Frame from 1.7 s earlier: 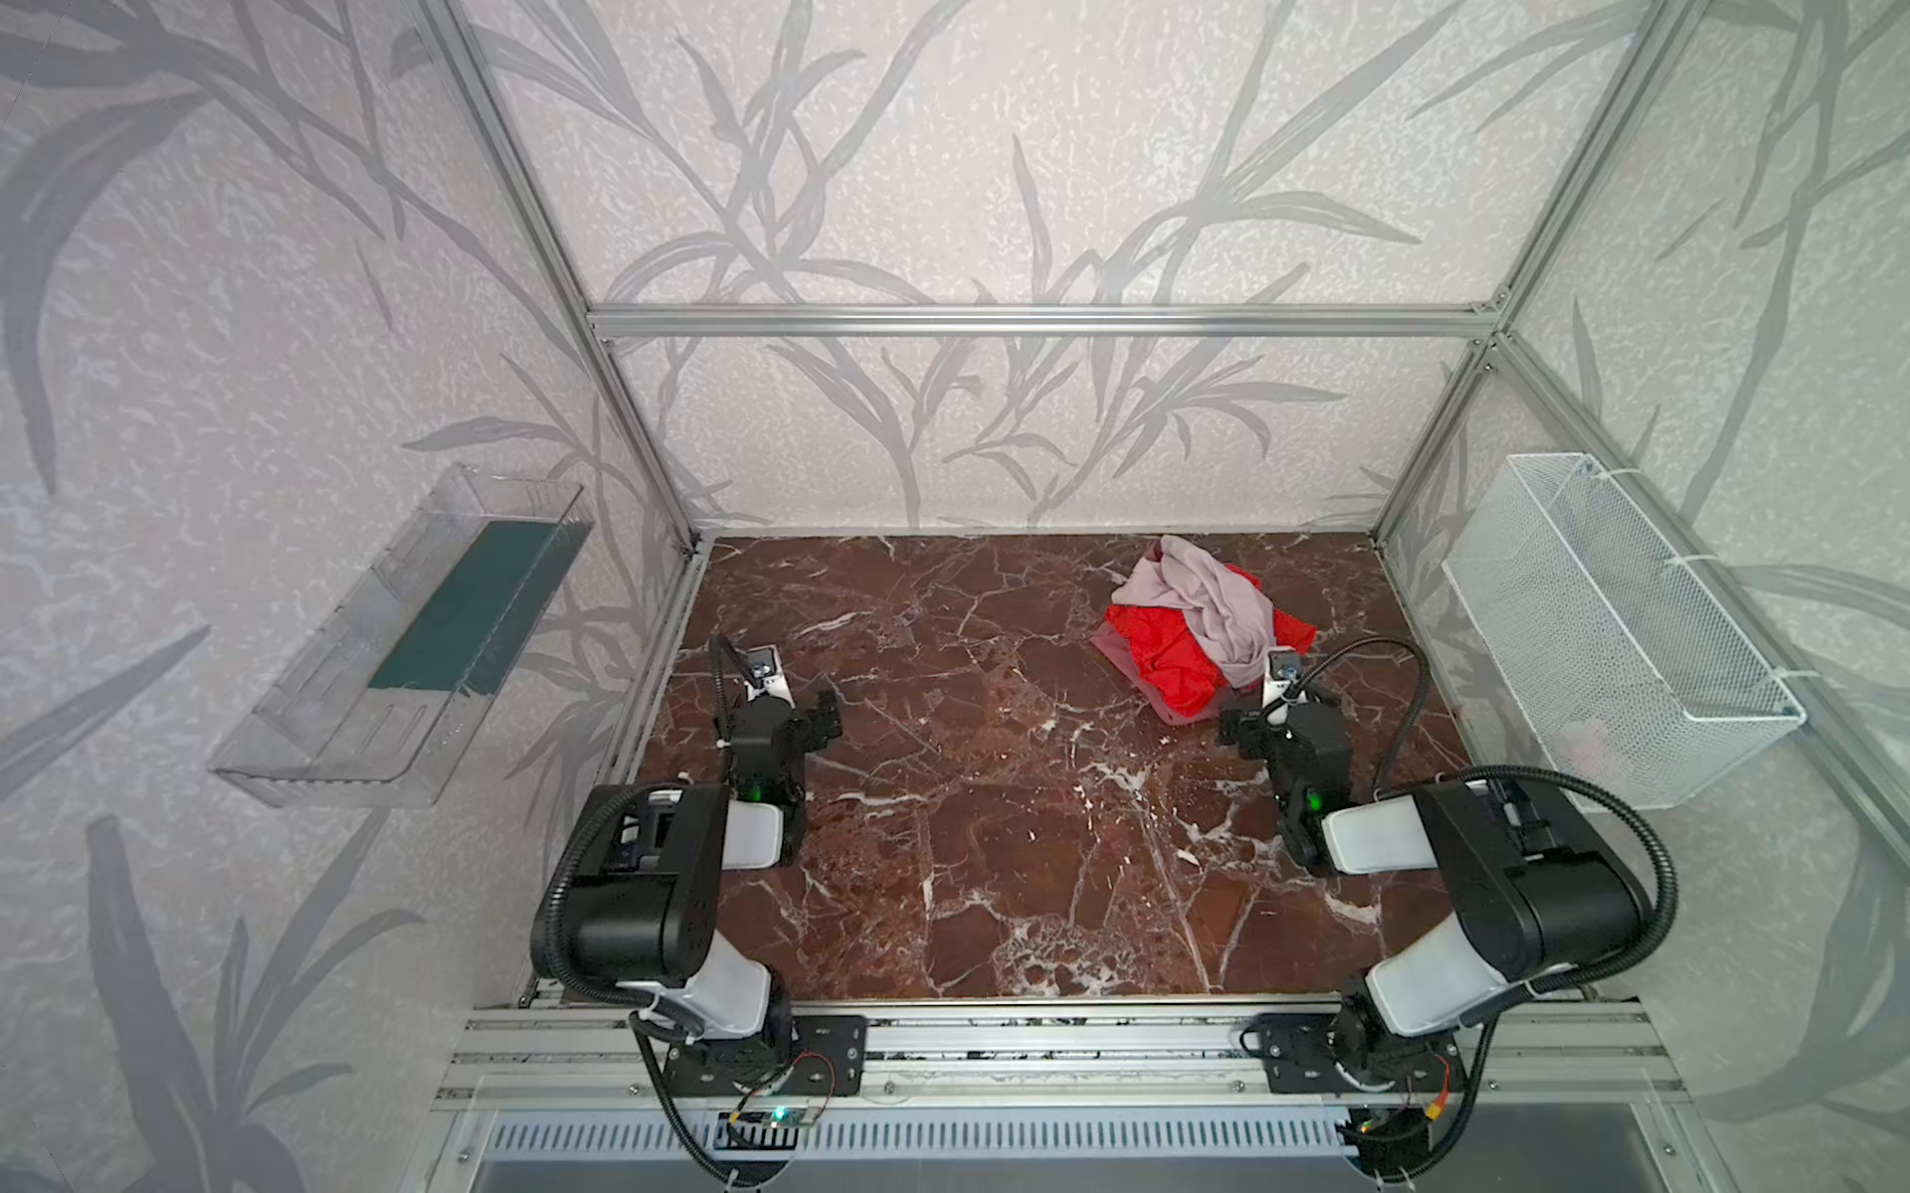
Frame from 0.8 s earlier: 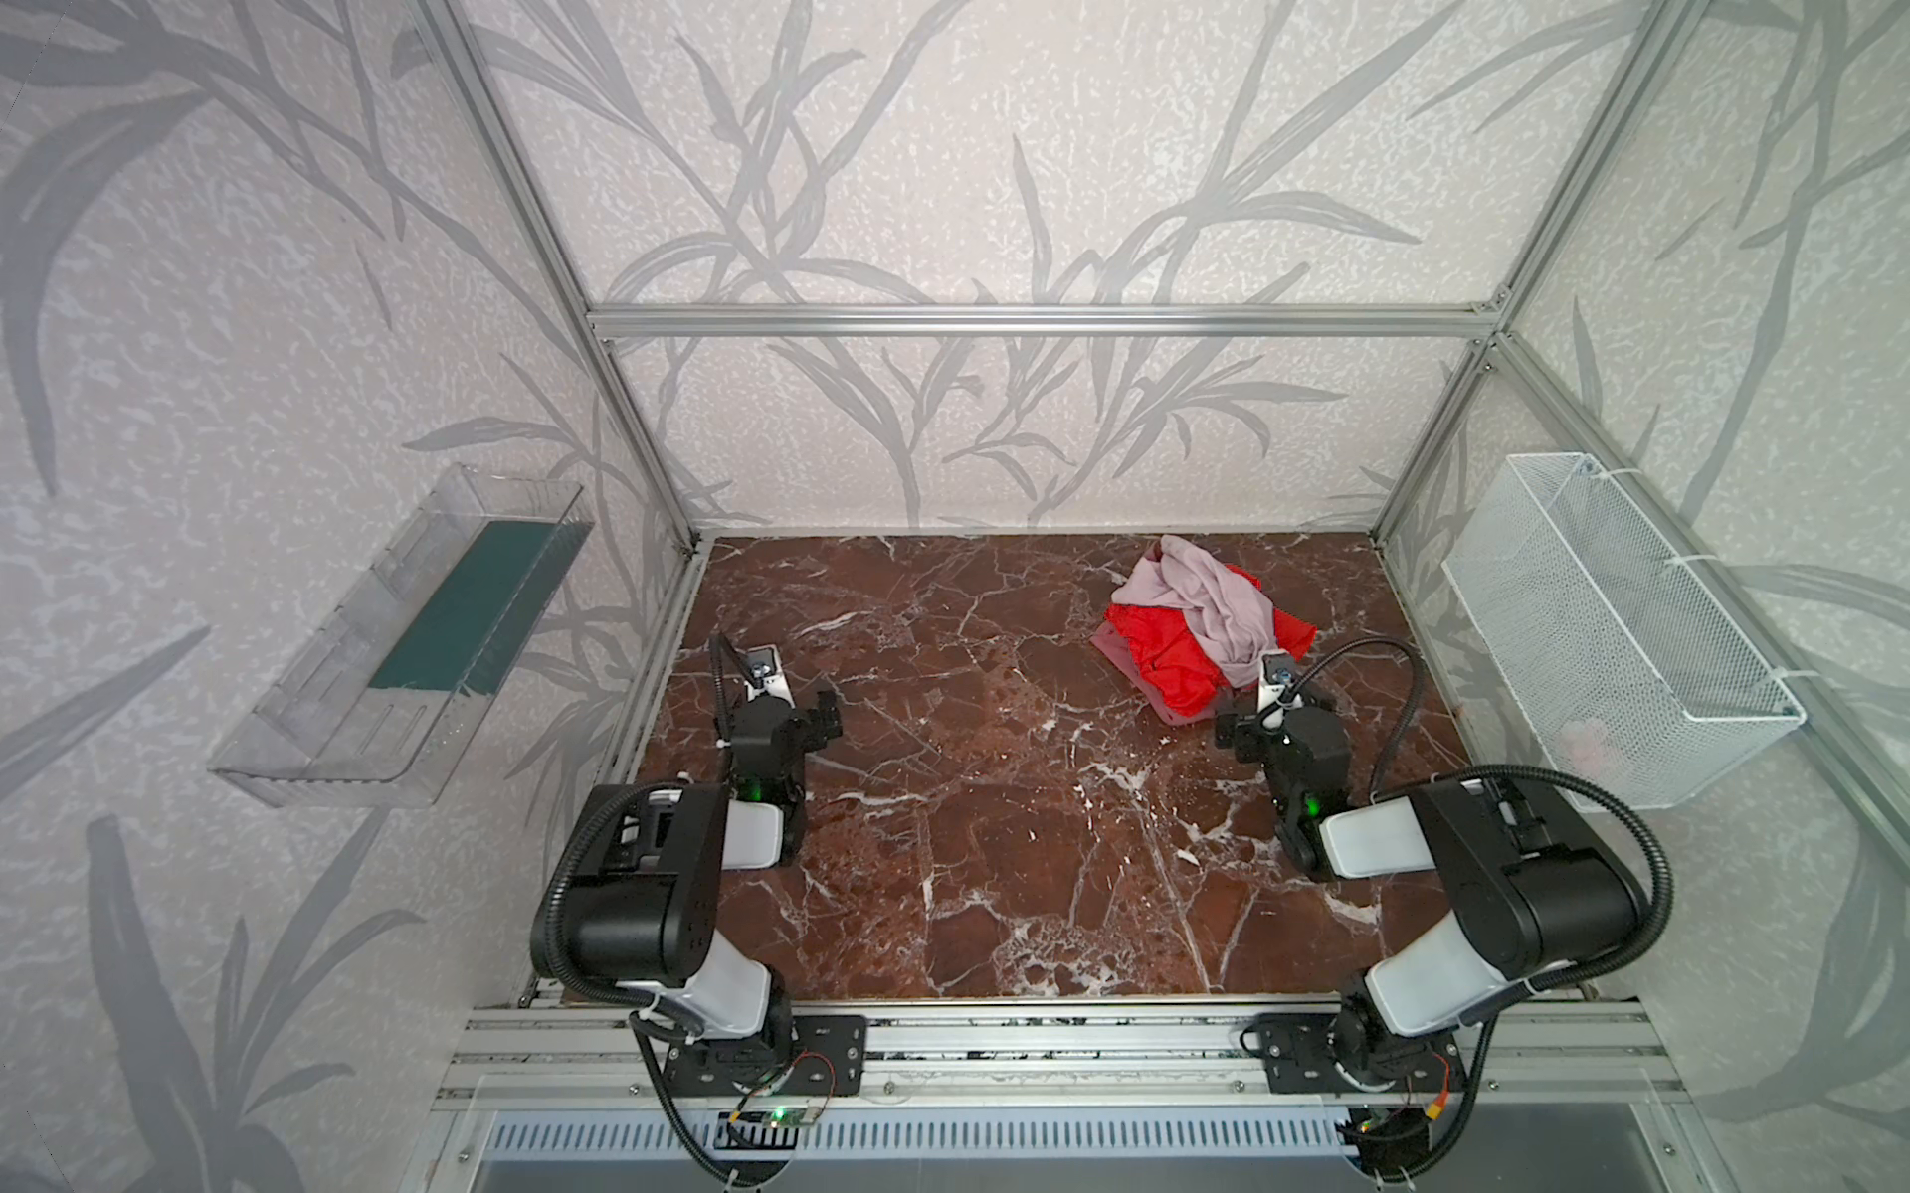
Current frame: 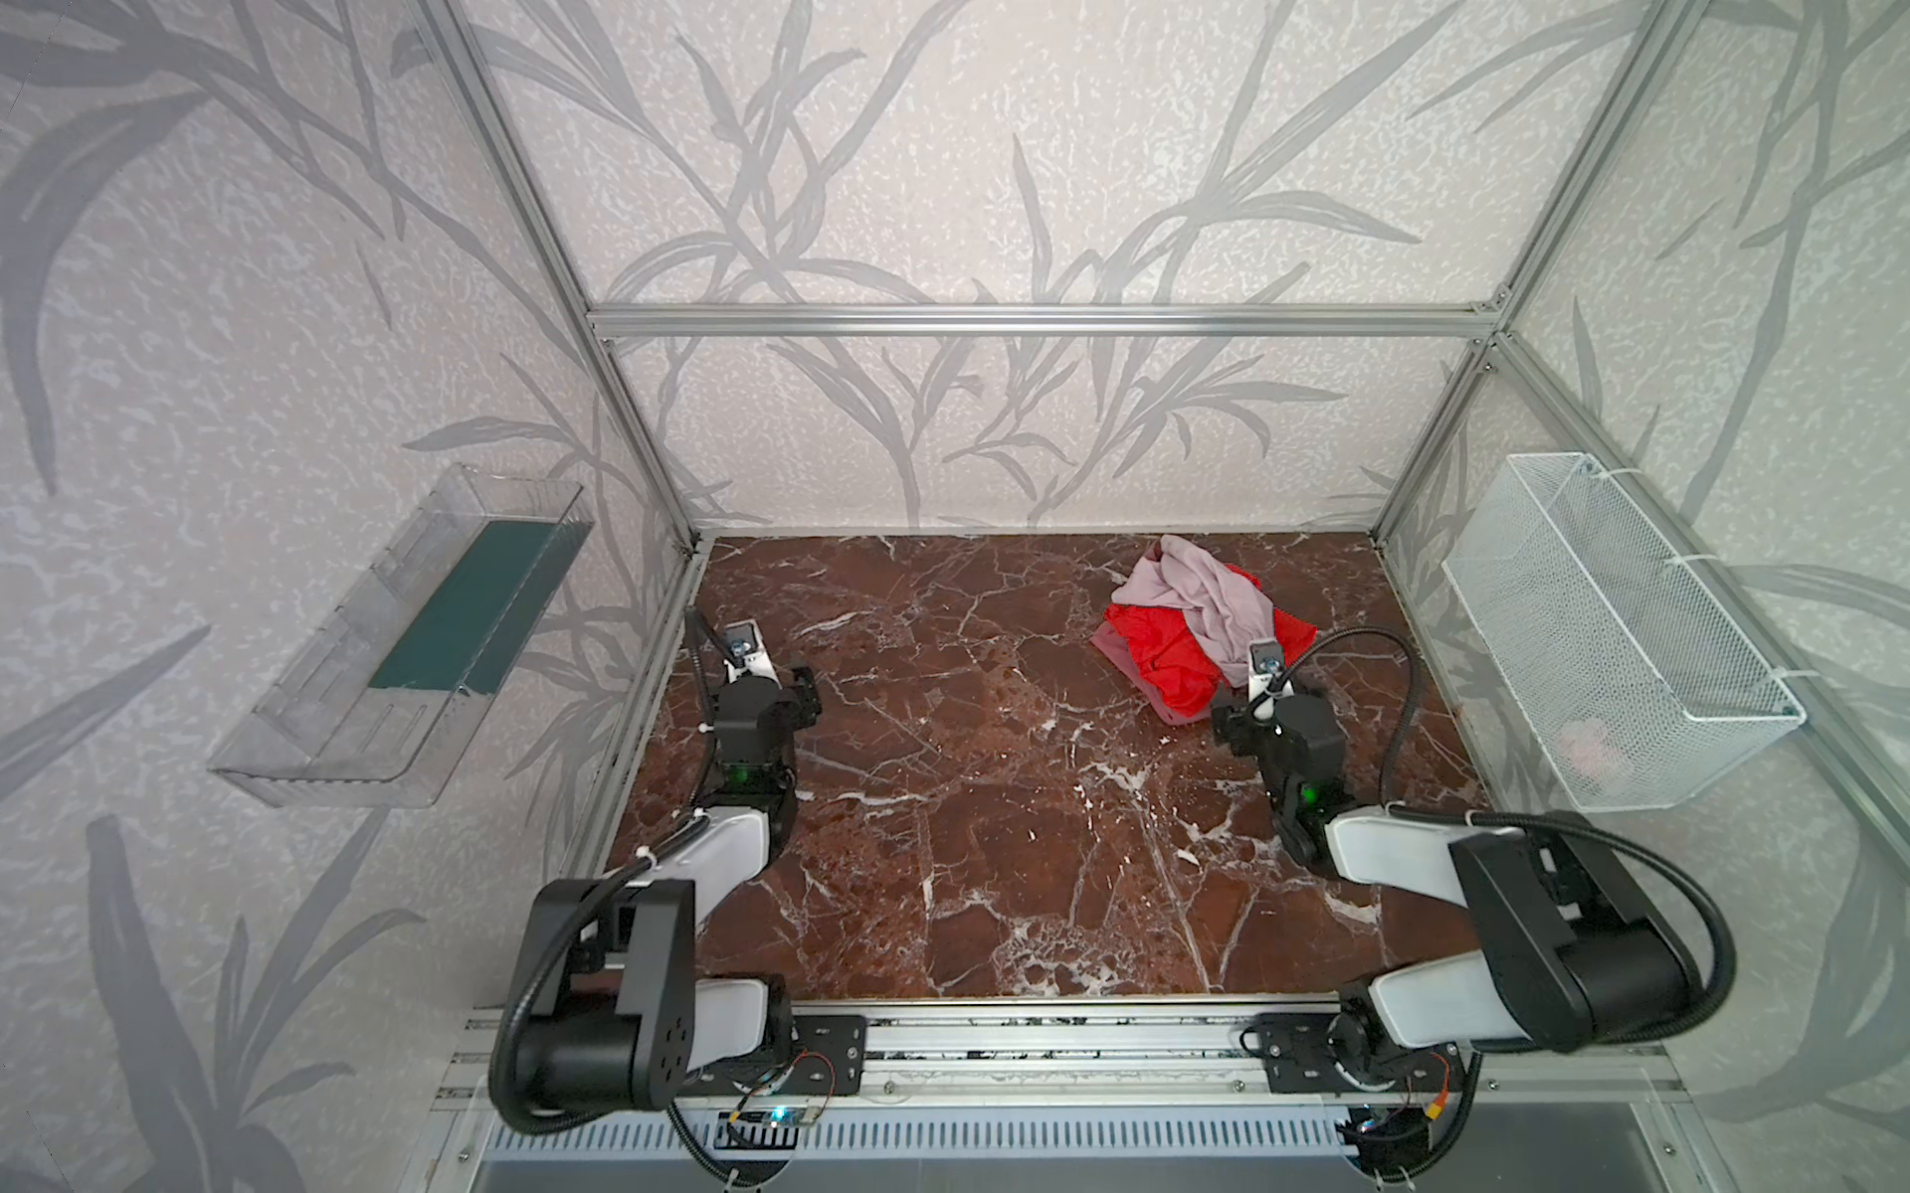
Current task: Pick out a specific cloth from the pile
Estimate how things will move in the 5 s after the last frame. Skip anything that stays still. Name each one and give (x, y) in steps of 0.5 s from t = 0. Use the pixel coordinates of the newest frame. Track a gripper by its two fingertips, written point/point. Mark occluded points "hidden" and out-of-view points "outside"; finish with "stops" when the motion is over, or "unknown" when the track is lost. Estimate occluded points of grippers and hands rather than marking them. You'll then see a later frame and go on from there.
dusty rose cloth: (1170, 665) (1170, 665) (1170, 665) (1170, 665) (1170, 665) (1170, 665) (1171, 664) (1178, 666) (1200, 673) (1236, 671) (1265, 640)
bright red cloth: (1191, 644) (1191, 644) (1191, 644) (1191, 644) (1191, 644) (1191, 644) (1191, 644) (1191, 643) (1194, 641) (1202, 641) (1160, 670)
pale lilac cloth: (1203, 602) (1203, 602) (1203, 602) (1203, 602) (1203, 602) (1203, 602) (1203, 602) (1203, 599) (1206, 593) (1214, 591) (1247, 610)
robot's left gripper: (740, 664)/(796, 650) (811, 631)/(863, 622) (829, 649)/(879, 641) (829, 650)/(880, 642) (833, 653)/(882, 646) (836, 650)/(885, 643) (837, 648)/(886, 641) (836, 648)/(885, 641) (831, 639)/(880, 631) stops
robot's right gripper: (1222, 682)/(1289, 673) (1138, 660)/(1175, 650) (1160, 737)/(1187, 734) (1211, 720)/(1231, 725) (1204, 716)/(1223, 722) (1200, 704)/(1222, 712) (1212, 707)/(1212, 707) (1225, 672)/(1225, 672) (1252, 643)/(1252, 643) (1266, 601)/(1266, 601) (1289, 537)/(1289, 537)

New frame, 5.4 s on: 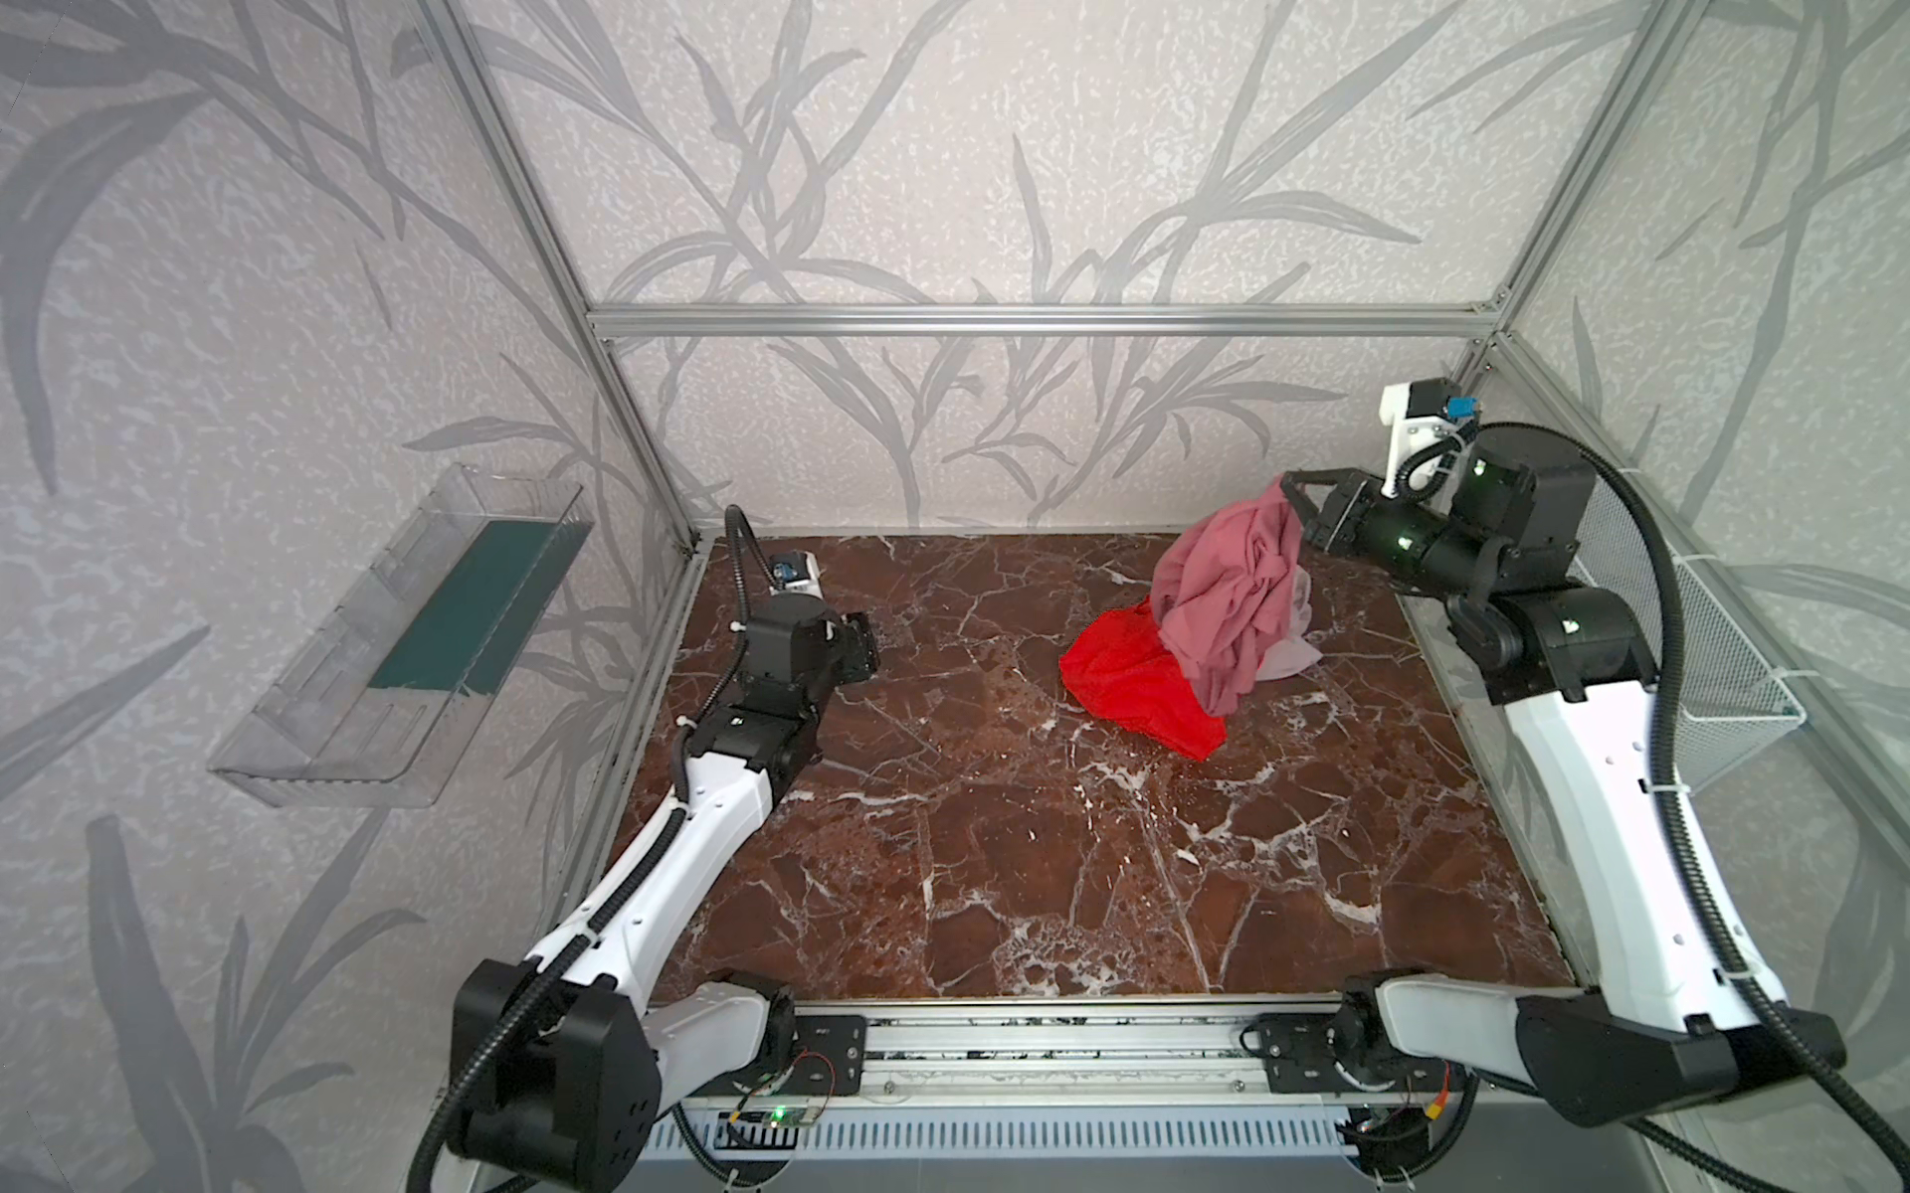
dusty rose cloth: (1227, 594) (1116, 582) (943, 645) (889, 695) (868, 731) (868, 731) (866, 730) (849, 727) (831, 725) stops
robot's left gripper: (814, 620)/(866, 611) (753, 613)/(813, 597) (695, 642)/(763, 624) (686, 651)/(755, 633) (694, 656)/(764, 640) (797, 670)/(854, 661) (909, 689)/(956, 687) (971, 708)/(1007, 707) (974, 725)/(1003, 723) stops
robot's right gripper: (1280, 477)/(1280, 477) (1115, 441)/(1115, 441) (922, 553)/(922, 553) (879, 564)/(879, 564) (798, 669)/(827, 660) (882, 617)/(913, 607) (1030, 643)/(1063, 640) (1080, 651)/(1114, 649) stops

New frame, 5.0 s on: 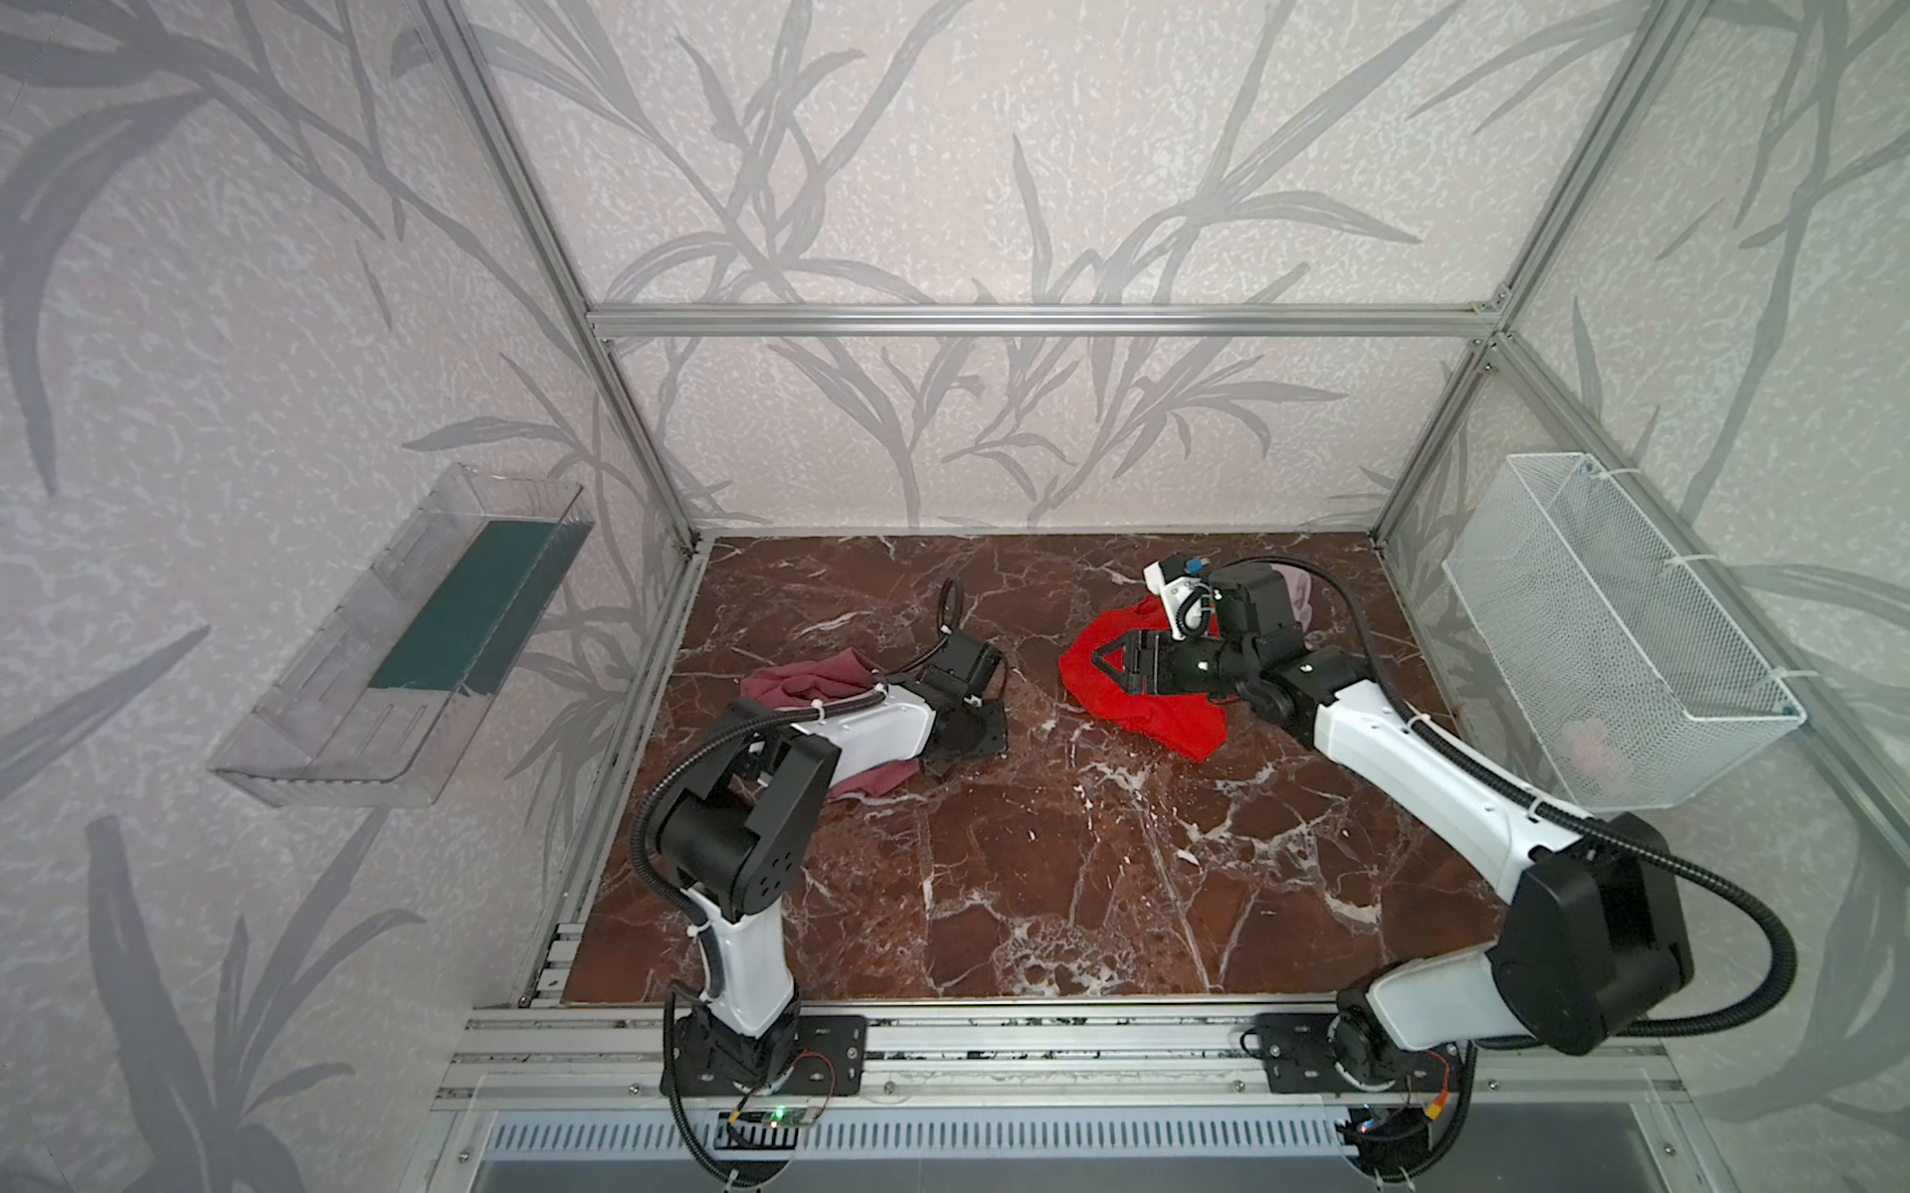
dusty rose cloth: (827, 725) (864, 725) (901, 725) (931, 725) (931, 725) (931, 725) (929, 725) (925, 725) stops
robot's left gripper: (984, 733)/(1000, 731) (994, 723)/(994, 723) (1002, 650)/(1002, 650) (898, 640)/(898, 640) (860, 697)/(860, 696) (856, 723)/(884, 713) (910, 735)/(949, 730) (935, 737)/(973, 734) (938, 742)/(938, 742) (891, 708)/(891, 708) (872, 682)/(873, 682)

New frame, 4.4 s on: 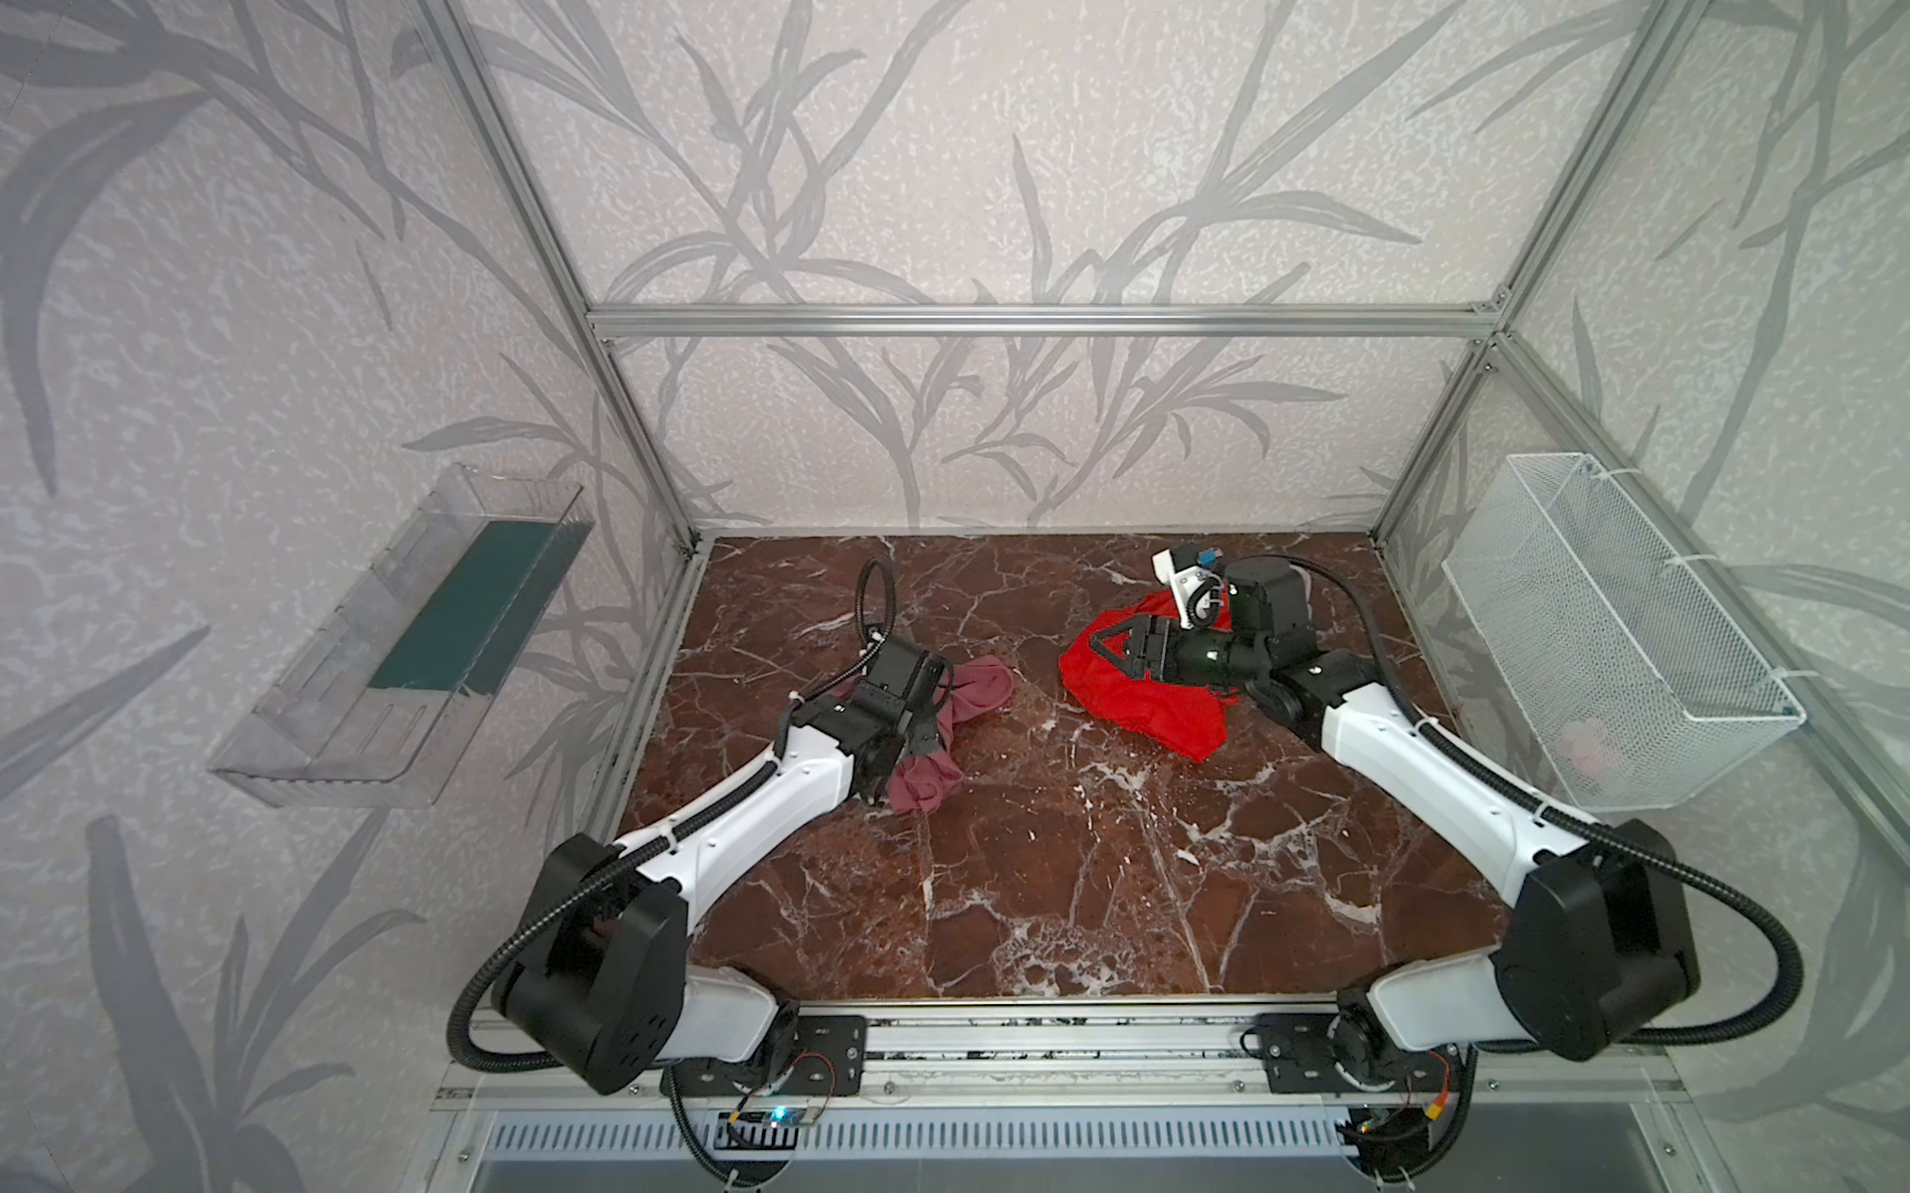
dusty rose cloth: (922, 728) (915, 718) (909, 709) (905, 705) (897, 699) (898, 700) (878, 675) (846, 668) stops
robot's left gripper: (899, 713)/(899, 713) (874, 679)/(874, 679) (878, 690)/(880, 690) (890, 658)/(917, 654) (916, 725)/(936, 721) (888, 719)/(905, 713) (843, 694)/(858, 685) (783, 690)/(796, 680) (777, 664)/(792, 652) (816, 661)/(847, 650) (762, 688)/(815, 675)
robot's right gripper: (1091, 639)/(1119, 645) (1091, 640)/(1119, 645) (1091, 641)/(1119, 646) (1096, 640)/(1125, 644) (1097, 646)/(1126, 650) (1095, 646)/(1125, 651) (1095, 632)/(1125, 636) (1098, 625)/(1129, 629) (1105, 624)/(1137, 627) (1179, 622)/(1218, 626) (1258, 688)/(1315, 690)

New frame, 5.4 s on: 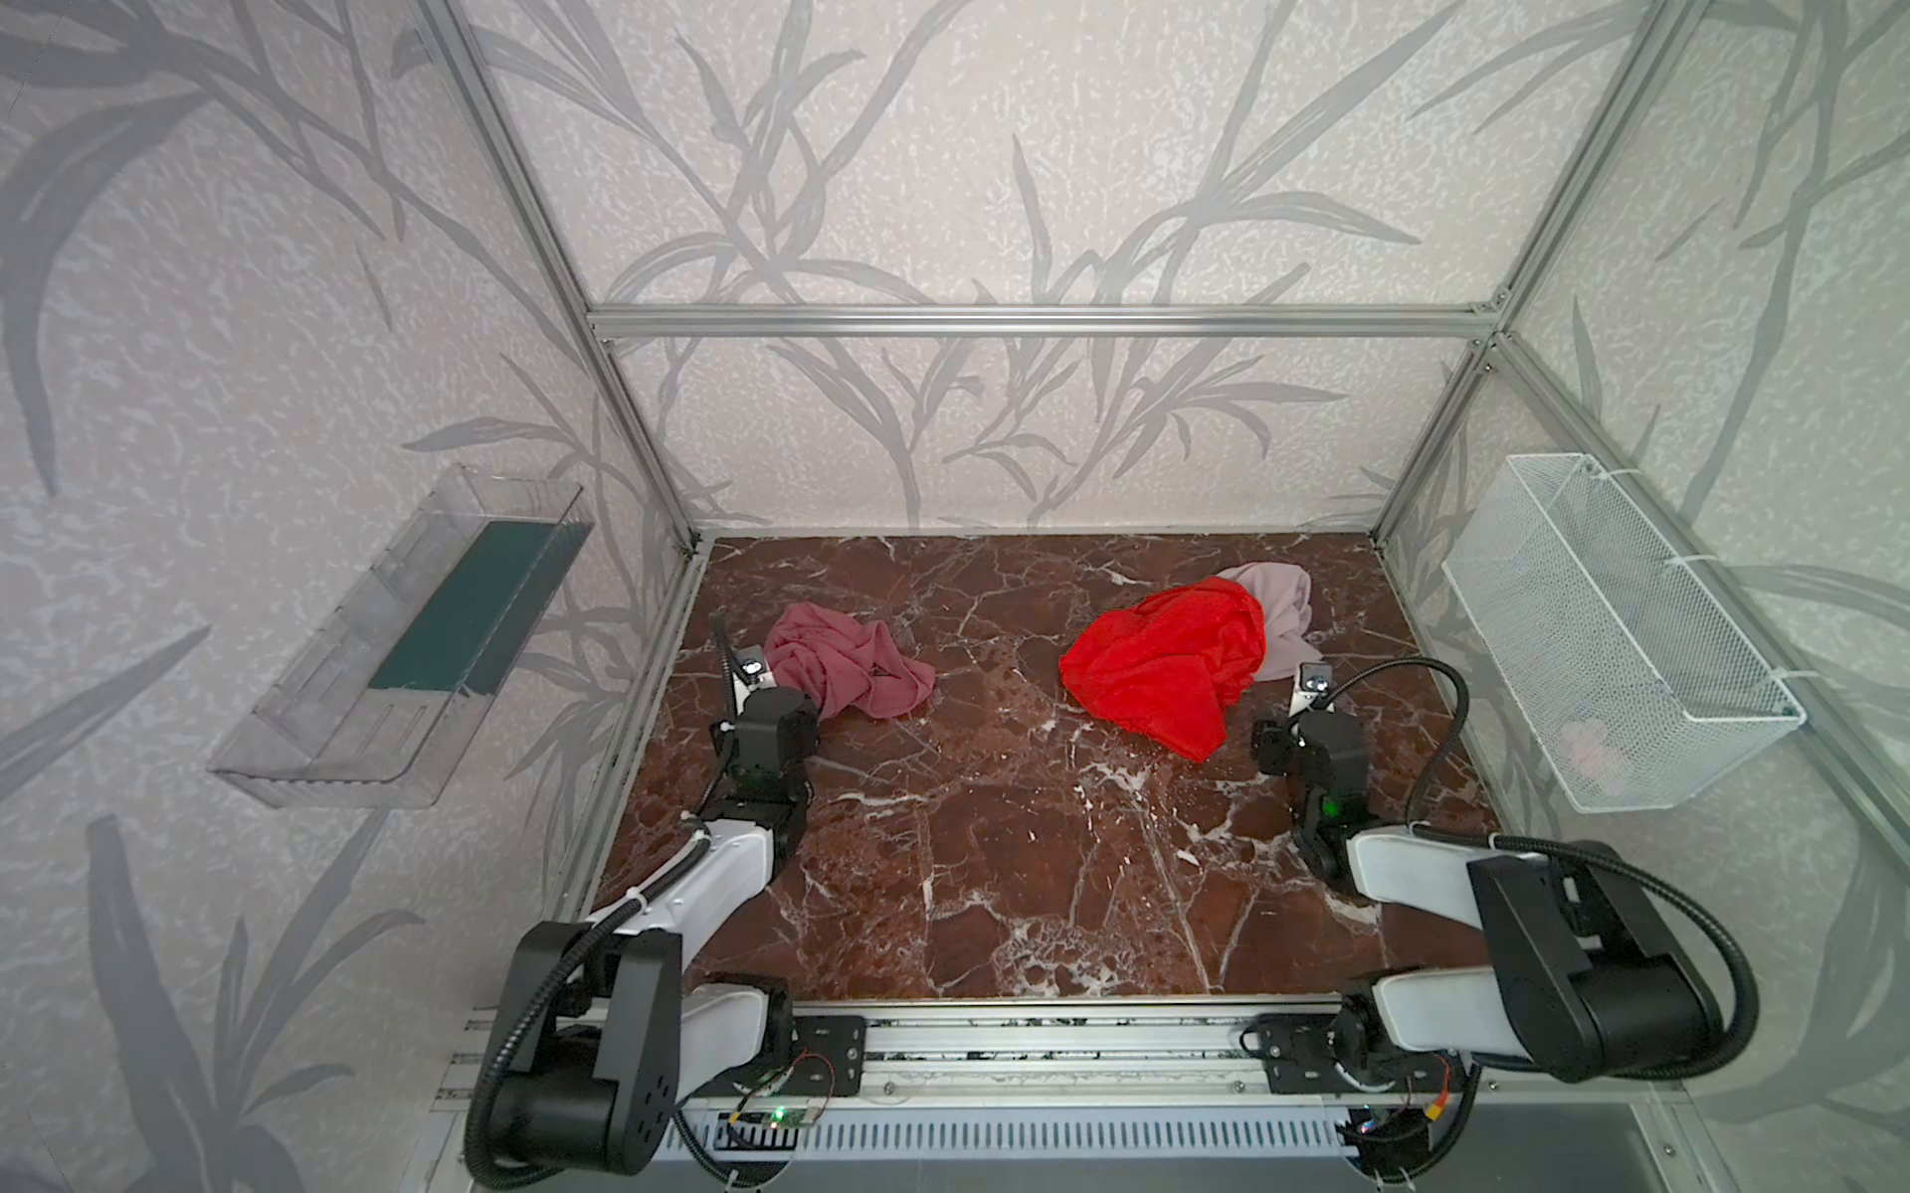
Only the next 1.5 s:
robot's right gripper: (1267, 704)/(1326, 708) (1244, 695)/(1304, 693) (1230, 690)/(1302, 686) (1230, 690)/(1302, 686)

